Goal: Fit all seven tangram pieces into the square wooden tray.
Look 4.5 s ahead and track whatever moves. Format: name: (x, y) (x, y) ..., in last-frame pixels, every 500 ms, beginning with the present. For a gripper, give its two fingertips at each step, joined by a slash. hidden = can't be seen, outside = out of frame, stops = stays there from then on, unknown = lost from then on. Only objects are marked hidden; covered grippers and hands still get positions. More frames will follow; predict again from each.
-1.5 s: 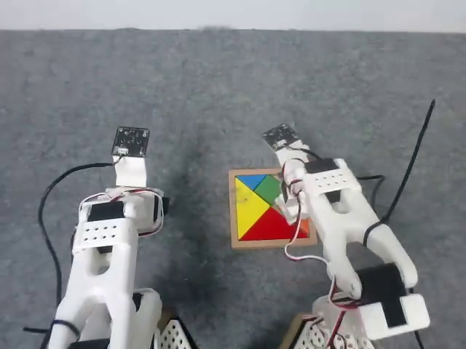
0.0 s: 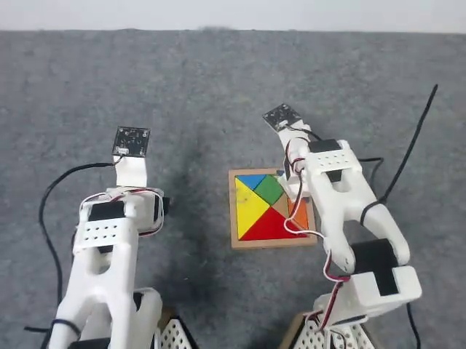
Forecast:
left gripper: (141, 195)/(165, 198) (141, 195)/(165, 198) (141, 195)/(165, 198) (143, 195)/(167, 199) (146, 196)/(170, 200) (143, 192)/(169, 196) (144, 187)/(174, 187) (145, 189)/(176, 190) (149, 216)/(179, 219) (149, 217)/(179, 222)
right gripper: (296, 181)/(301, 178) (289, 182)/(294, 179) (291, 179)/(296, 176) (291, 179)/(296, 176) (291, 179)/(296, 177) (302, 181)/(307, 178) (328, 196)/(334, 195) (347, 209)/(353, 208) (355, 218)/(360, 218) (355, 220)/(360, 220)

